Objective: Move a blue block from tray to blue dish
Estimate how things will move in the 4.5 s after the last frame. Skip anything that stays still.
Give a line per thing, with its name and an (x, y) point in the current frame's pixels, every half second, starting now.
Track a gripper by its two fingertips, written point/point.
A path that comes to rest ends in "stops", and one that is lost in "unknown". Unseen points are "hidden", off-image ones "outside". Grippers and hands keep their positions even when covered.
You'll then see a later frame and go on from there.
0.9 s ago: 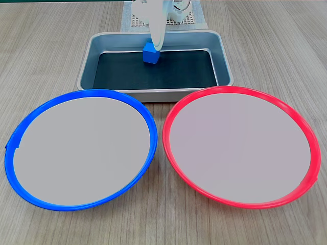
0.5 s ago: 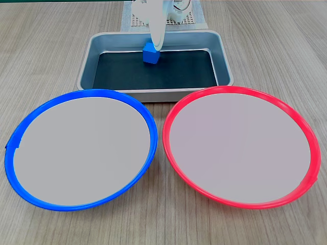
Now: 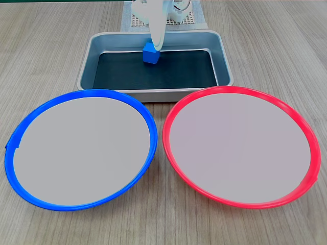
blue block: (151, 53) (151, 53) (150, 53) (149, 53) (141, 68) (125, 106) (108, 145) (98, 168) stops
white robot gripper: (157, 47)/(158, 50) (162, 40)/(163, 43) (152, 45)/(161, 48) (142, 50)/(159, 53) (131, 56)/(150, 59) (118, 65)/(130, 66) (105, 74)/(111, 73) (106, 74)/(108, 74) (128, 63)/(130, 63) (151, 51)/(152, 53)

